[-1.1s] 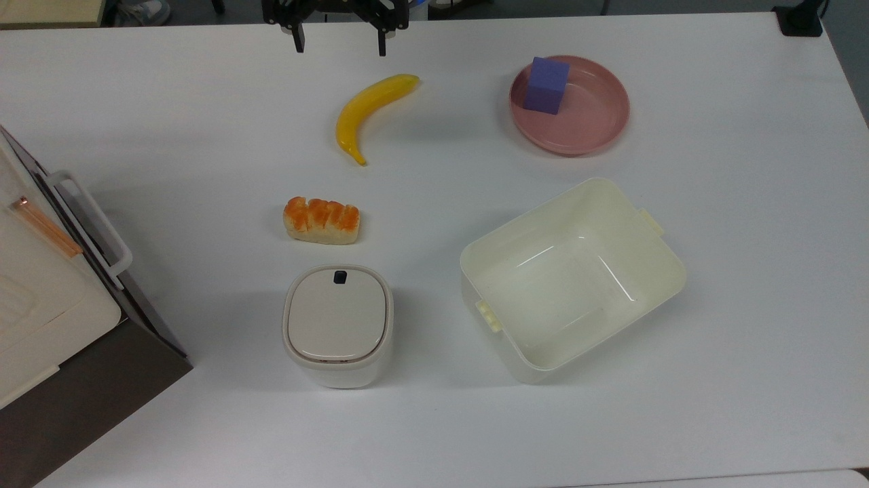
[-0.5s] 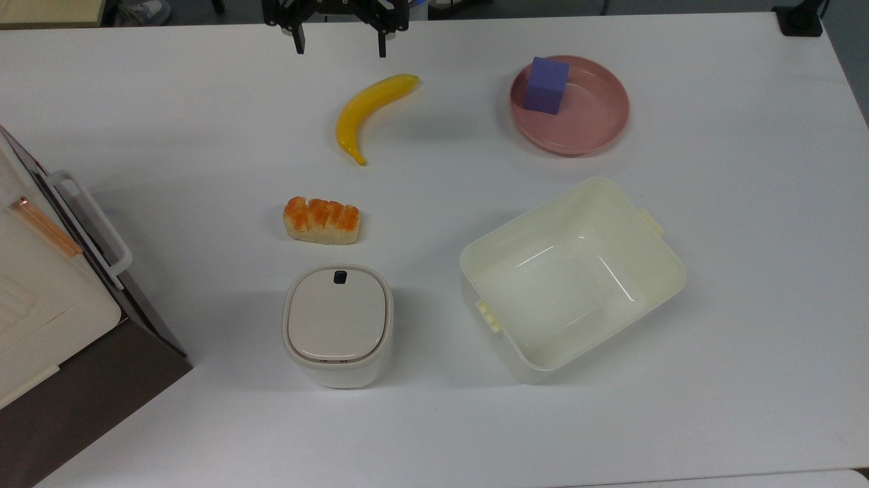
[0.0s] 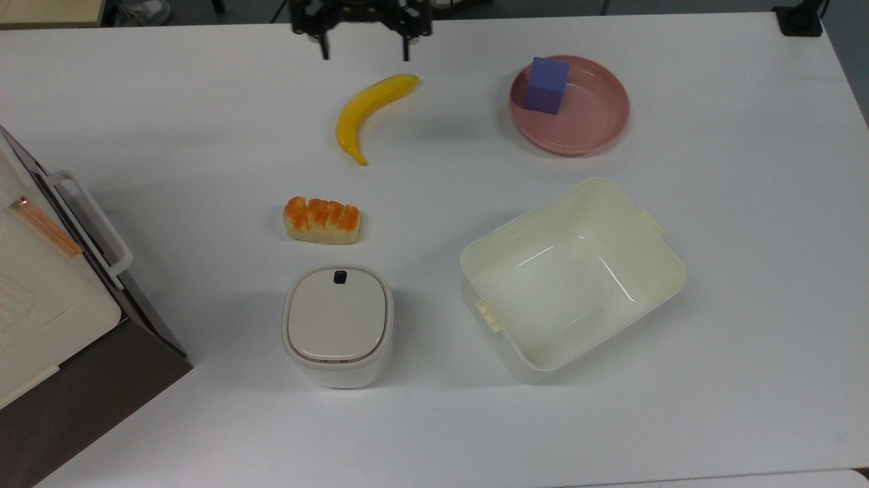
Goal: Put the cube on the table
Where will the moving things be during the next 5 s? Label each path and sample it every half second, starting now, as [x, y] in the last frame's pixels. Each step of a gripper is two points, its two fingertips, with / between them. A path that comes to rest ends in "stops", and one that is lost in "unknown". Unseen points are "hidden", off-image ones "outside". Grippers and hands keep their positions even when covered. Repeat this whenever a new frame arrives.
purple cube: [547, 85] [547, 85] [547, 85] [547, 85] [546, 85] [546, 85] [548, 85] [549, 85] [546, 83] [541, 80] [462, 125]
gripper: [327, 50]/[400, 55] [443, 52]/[510, 54] [521, 55]/[578, 56] [534, 64]/[585, 76] [530, 68]/[579, 82] [529, 68]/[578, 81] [521, 71]/[570, 85] [519, 71]/[567, 83] [533, 69]/[567, 77] [537, 60]/[570, 65] [433, 110]/[470, 114]

